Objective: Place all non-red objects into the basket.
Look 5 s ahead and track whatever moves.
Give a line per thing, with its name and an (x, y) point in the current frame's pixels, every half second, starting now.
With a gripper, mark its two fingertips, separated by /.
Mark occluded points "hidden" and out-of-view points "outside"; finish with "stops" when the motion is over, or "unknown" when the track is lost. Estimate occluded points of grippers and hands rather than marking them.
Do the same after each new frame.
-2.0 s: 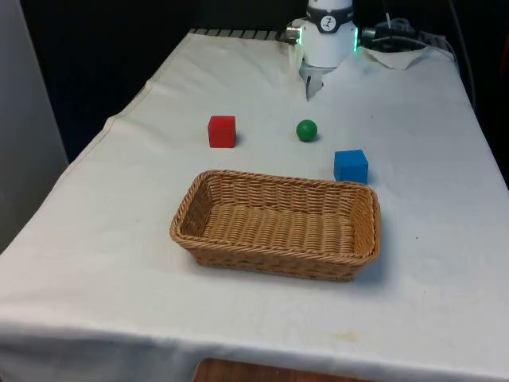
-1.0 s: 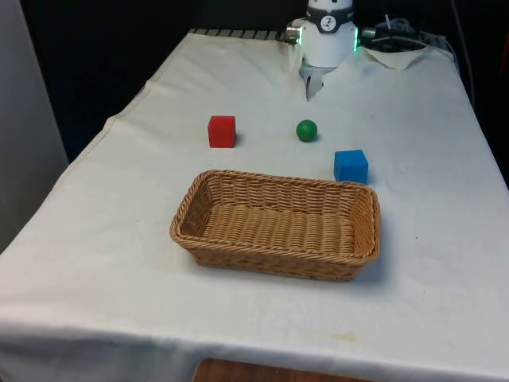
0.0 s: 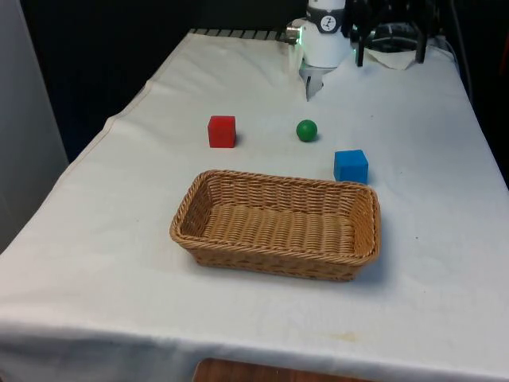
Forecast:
blue cube: (351, 168) (351, 168) (351, 168) (351, 168) (351, 168) (351, 168) (351, 168) (351, 168) (354, 168) (358, 163) (361, 152)
black two-finger gripper: (360, 65)/(419, 62) (350, 96)/(408, 92) (341, 126)/(397, 122) (333, 152)/(387, 147) (332, 164)/(385, 160) (332, 172)/(384, 167) (332, 174)/(383, 169) (333, 174)/(382, 169) (338, 177)/(377, 173) (342, 173)/(376, 169) (345, 161)/(379, 158)

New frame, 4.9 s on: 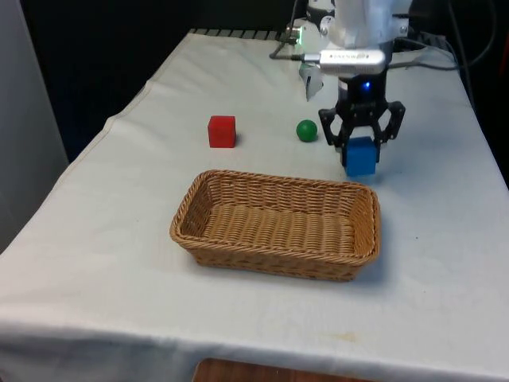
blue cube: (360, 157) (363, 134) (359, 117) (343, 121) (331, 149) (326, 185) (322, 210) (321, 216) stops
black two-finger gripper: (344, 166)/(378, 162) (346, 143)/(382, 139) (340, 127)/(378, 122) (323, 131)/(364, 127) (311, 158)/(352, 157) (305, 195)/(346, 194) (301, 219)/(341, 219) (298, 224)/(342, 223) (287, 214)/(349, 214) (282, 190)/(346, 190) (277, 157)/(340, 156)

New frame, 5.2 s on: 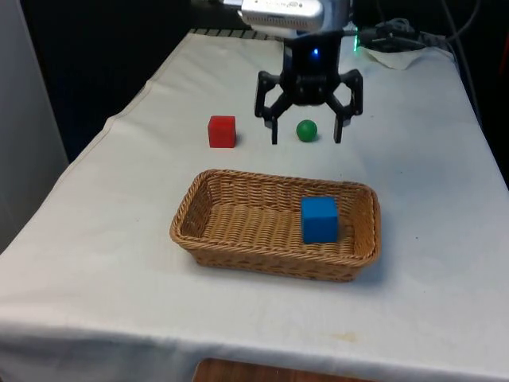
black two-finger gripper: (274, 143)/(337, 142) (270, 108)/(331, 106) (270, 82)/(329, 79) (270, 55)/(328, 52) (276, 56)/(330, 52) (282, 58)/(333, 52) (285, 73)/(333, 67) (285, 96)/(331, 90) (290, 112)/(334, 106) (294, 126)/(338, 120) (290, 133)/(334, 127)

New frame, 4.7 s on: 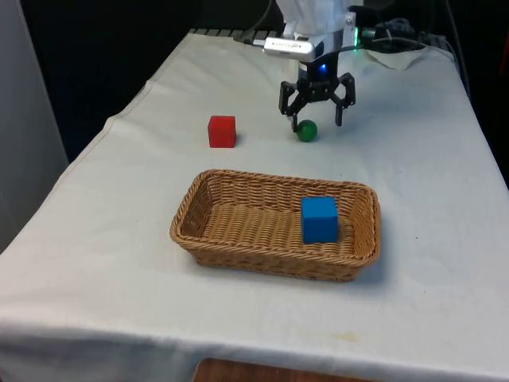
green ball: (307, 131) (307, 131) (307, 131) (305, 131) (303, 128) (306, 112) (308, 96) (303, 89) (298, 83) (293, 81) (286, 112)
black two-finger gripper: (295, 131)/(339, 125) (287, 135)/(331, 128) (282, 135)/(326, 129) (286, 137)/(320, 133) (291, 136)/(315, 133) (294, 121)/(319, 118) (296, 106)/(322, 101) (290, 100)/(318, 95) (284, 95)/(314, 89) (278, 94)/(309, 88) (271, 125)/(303, 119)

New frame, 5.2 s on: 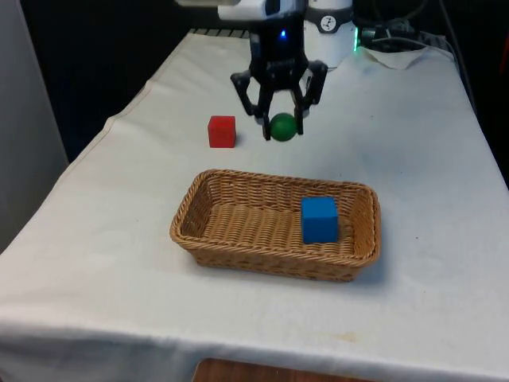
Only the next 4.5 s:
green ball: (283, 127) (268, 166) (267, 179) (266, 192) (266, 205) stops
black two-finger gripper: (267, 139)/(301, 134) (252, 178)/(285, 173) (247, 186)/(288, 179) (241, 193)/(291, 186) (235, 201)/(294, 193) (234, 177)/(296, 170) (235, 148)/(299, 141) (238, 117)/(302, 109) (240, 88)/(305, 79) (242, 70)/(307, 61)

